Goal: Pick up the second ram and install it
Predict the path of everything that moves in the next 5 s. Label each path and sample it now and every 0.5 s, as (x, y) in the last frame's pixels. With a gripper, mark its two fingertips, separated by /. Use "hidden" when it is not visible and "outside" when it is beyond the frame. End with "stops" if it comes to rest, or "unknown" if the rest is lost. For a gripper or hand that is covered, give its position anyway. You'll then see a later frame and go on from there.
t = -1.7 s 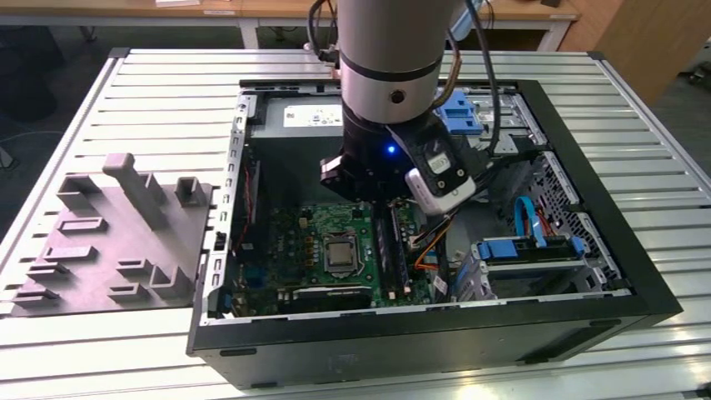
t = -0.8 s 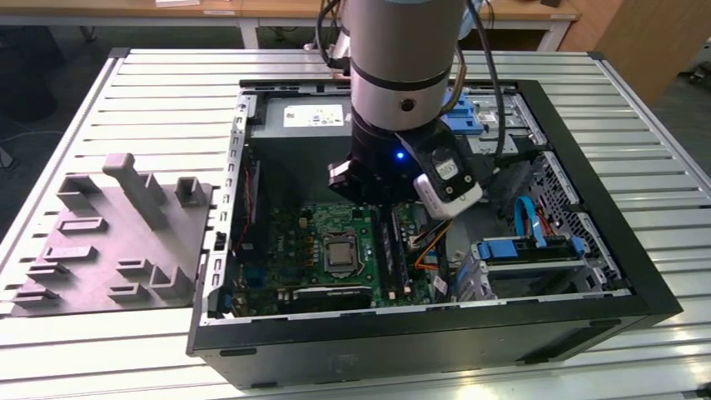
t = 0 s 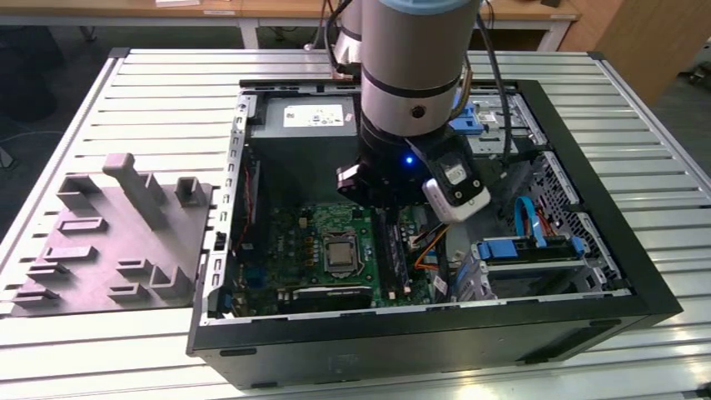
RAM stick: (396, 222) (396, 226) (396, 230) (396, 233) (396, 234) (396, 237) (396, 238) stops
gripper: (394, 225)/(393, 225) (394, 228)/(393, 228) (394, 231)/(392, 231) (393, 234)/(392, 234) (393, 234)/(392, 234) (393, 236)/(391, 236) stops

